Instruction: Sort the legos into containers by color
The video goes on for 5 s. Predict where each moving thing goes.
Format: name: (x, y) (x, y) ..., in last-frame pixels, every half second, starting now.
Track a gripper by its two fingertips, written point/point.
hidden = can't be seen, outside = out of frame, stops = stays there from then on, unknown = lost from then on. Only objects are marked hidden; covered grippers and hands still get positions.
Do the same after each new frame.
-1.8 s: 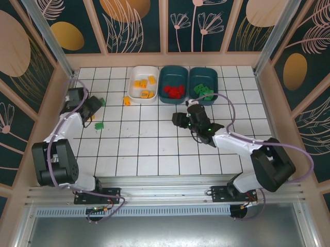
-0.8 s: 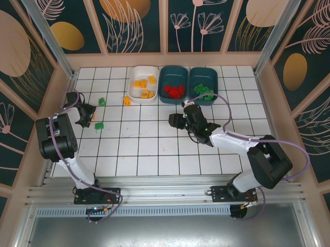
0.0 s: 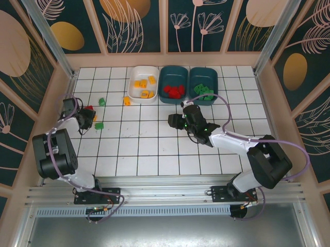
yellow lego brick: (93, 118) (118, 92) (143, 85) (145, 79) stops
red lego brick: (87, 110) hidden hidden (87, 110) (87, 110) (87, 110) (87, 110) (87, 110) (87, 109) (88, 108) (94, 109)
robot's left gripper: (91, 120)/(93, 115) (116, 93)/(118, 90) (136, 88)/(144, 81) (94, 93)/(105, 80) (78, 129)/(82, 111) (80, 129)/(79, 112) (82, 122)/(80, 107) (85, 117)/(82, 104) (86, 114)/(84, 104) (87, 111)/(86, 106) (93, 112)/(93, 108)
robot's right gripper: (171, 117)/(180, 117) (172, 115)/(182, 115) (180, 112)/(189, 112) (178, 112)/(188, 112) (173, 112)/(183, 112) (174, 113)/(184, 113) (175, 115)/(184, 115) (177, 115)/(186, 115) (178, 116)/(188, 116) (181, 114)/(190, 114) (182, 110)/(192, 110)

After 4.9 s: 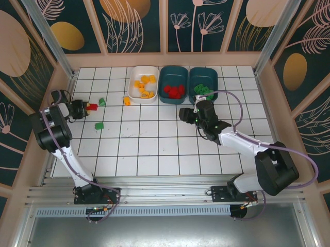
red lego brick: (91, 107) (104, 118) (104, 118) (104, 118) (104, 119) (115, 113) (140, 100) (166, 87) (176, 81) (180, 79) (180, 79)
robot's left gripper: (89, 110)/(89, 106) (102, 122)/(102, 117) (98, 114)/(103, 103) (99, 119)/(103, 108) (103, 122)/(107, 112) (105, 124)/(107, 120) (138, 85)/(142, 82) (167, 86)/(172, 83) (150, 83)/(163, 80) (96, 99)/(108, 92) (96, 102)/(107, 97)
robot's right gripper: (182, 110)/(191, 111) (183, 108)/(193, 109) (184, 108)/(194, 109) (186, 109)/(196, 110) (187, 108)/(197, 109) (188, 109)/(197, 110) (194, 109)/(204, 110) (203, 109)/(213, 111) (197, 111)/(207, 113) (178, 117)/(188, 118) (177, 118)/(186, 118)

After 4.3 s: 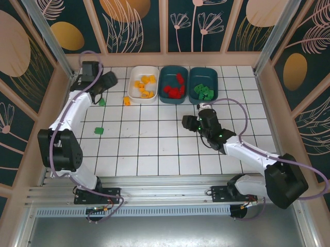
green lego brick: (102, 102) hidden hidden hidden hidden hidden hidden (205, 91) stops
robot's left gripper: (101, 85)/(114, 79) (98, 108)/(109, 103) (95, 103)/(105, 99) (99, 104)/(103, 102) (116, 89)/(120, 87) (168, 81)/(172, 81) (197, 85)/(200, 85) (195, 88)/(202, 87) (186, 77)/(199, 77) (107, 111)/(120, 100) (97, 137)/(101, 122)
robot's right gripper: (185, 118)/(195, 118) (177, 118)/(186, 118) (177, 118)/(187, 118) (178, 118)/(187, 118) (183, 114)/(193, 115) (192, 114)/(201, 116) (210, 114)/(219, 118) (213, 113)/(222, 117) (211, 114)/(220, 118) (184, 124)/(194, 125) (180, 123)/(189, 123)

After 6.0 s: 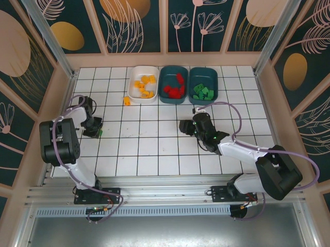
green lego brick: (98, 132) hidden hidden hidden hidden (200, 94) stops
robot's left gripper: (98, 136)/(100, 132) (99, 122)/(100, 119) (151, 94)/(154, 92) (198, 90)/(201, 89) (195, 87)/(203, 86) (170, 88)/(181, 86) (111, 107)/(123, 101) (115, 107)/(126, 101) (110, 111)/(119, 104) (107, 111)/(117, 103) (112, 106)/(123, 101)
robot's right gripper: (182, 122)/(192, 123) (183, 122)/(193, 123) (203, 112)/(213, 115) (220, 111)/(229, 116) (219, 112)/(228, 117) (209, 114)/(218, 118) (191, 118)/(201, 120) (190, 116)/(199, 118) (188, 115)/(198, 117) (186, 116)/(196, 117) (185, 117)/(195, 118)

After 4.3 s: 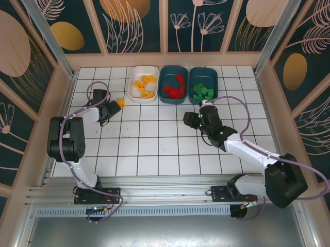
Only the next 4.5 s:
yellow lego brick: (121, 102) (121, 102) (121, 102) (127, 99) (138, 94) (148, 89) stops
robot's left gripper: (106, 117)/(116, 109) (110, 104)/(121, 98) (113, 106)/(124, 102) (115, 105)/(122, 103) (113, 96)/(118, 94) (142, 84)/(151, 83) (128, 83)/(145, 80) (98, 100)/(117, 95) (86, 123)/(105, 118) (84, 119)/(103, 114)
robot's right gripper: (187, 115)/(196, 117) (185, 117)/(195, 118) (185, 118)/(195, 119) (184, 116)/(194, 118) (184, 116)/(193, 117) (187, 115)/(196, 117) (189, 111)/(200, 112) (192, 99)/(211, 98) (219, 110)/(238, 112) (220, 115)/(237, 116)

